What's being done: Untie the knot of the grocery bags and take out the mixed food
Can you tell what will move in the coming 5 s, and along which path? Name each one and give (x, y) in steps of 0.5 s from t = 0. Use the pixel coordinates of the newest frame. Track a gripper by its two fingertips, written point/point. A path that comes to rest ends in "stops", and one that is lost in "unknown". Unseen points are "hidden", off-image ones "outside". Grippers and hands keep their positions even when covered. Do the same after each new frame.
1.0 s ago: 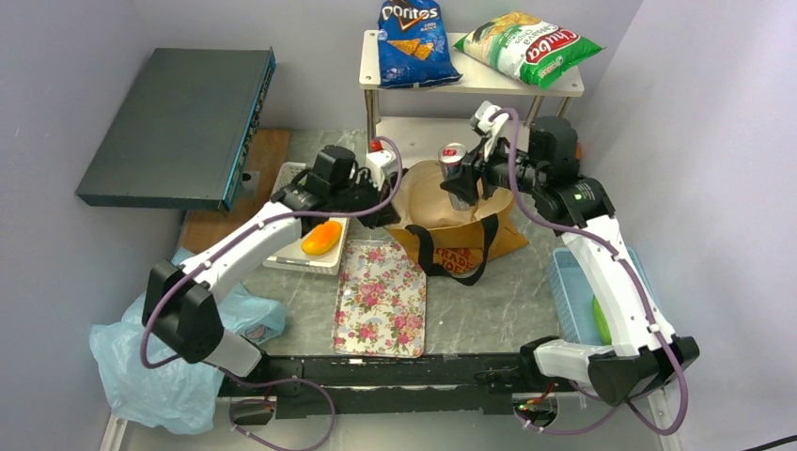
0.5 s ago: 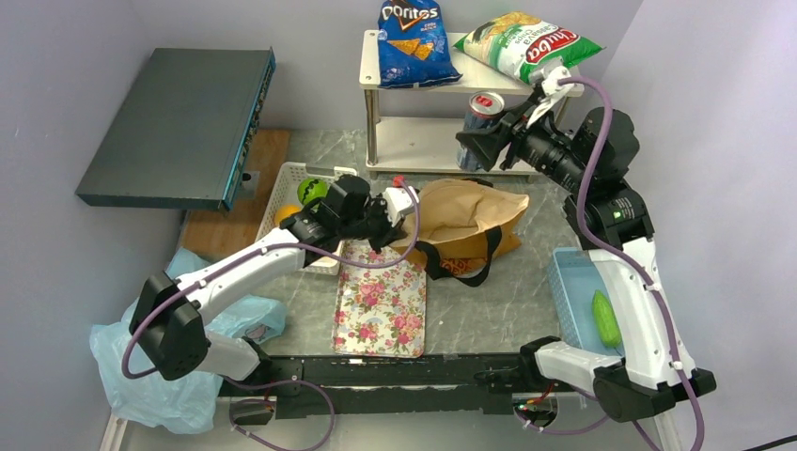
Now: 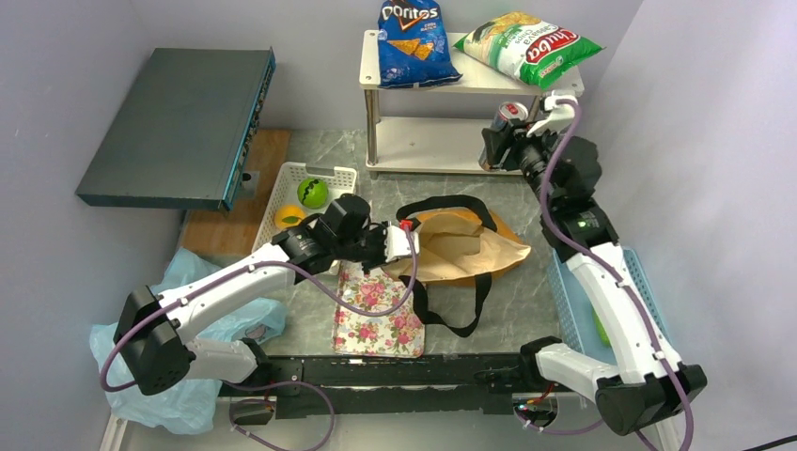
silver drink can: (502, 136) (493, 162) (492, 149) (495, 138) stops
orange tote bag with black handles: (460, 249) (456, 259) (455, 272) (454, 280) (455, 282) (457, 284) (458, 284) (460, 283) (463, 280) (468, 274) (474, 267)
robot's left gripper: (401, 256)/(401, 256) (399, 270)/(399, 270) (397, 284)/(397, 284) (395, 287)/(395, 287) (395, 288)/(395, 288) (397, 287)/(397, 287) (398, 286)/(398, 286) (399, 285)/(399, 285) (400, 285)/(400, 285) (409, 271)/(409, 271) (422, 253)/(422, 253)
robot's right gripper: (487, 128)/(510, 126) (474, 165)/(495, 161) (476, 152)/(494, 149) (484, 128)/(502, 126) (482, 129)/(499, 127) (480, 130)/(502, 129) (480, 131)/(511, 129) (477, 143)/(508, 139) (479, 148)/(511, 144) (481, 153)/(515, 143) (491, 193)/(526, 172)

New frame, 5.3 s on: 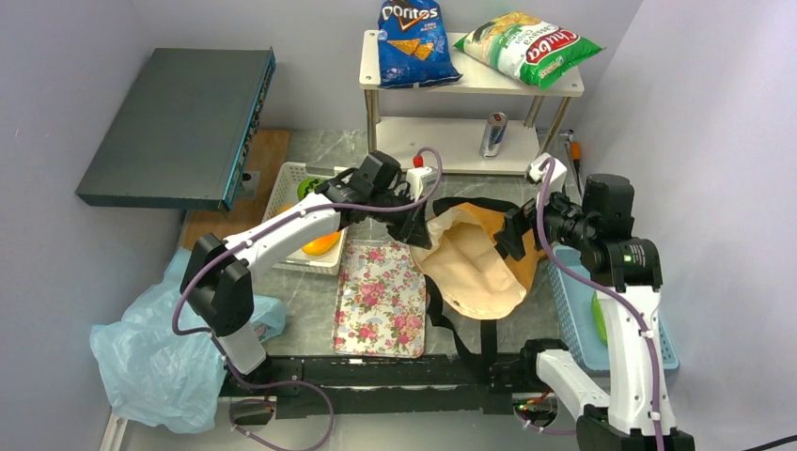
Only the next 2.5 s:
robot's left gripper: (431, 246)/(431, 246) (409, 267)/(409, 267) (429, 276)/(435, 284) (407, 238)/(425, 265) (350, 184)/(370, 216) (266, 224)/(300, 244)
robot's right gripper: (495, 234)/(526, 209) (504, 265)/(523, 248) (507, 244)/(525, 231) (494, 214)/(521, 196) (500, 200)/(537, 178) (506, 233)/(546, 219)

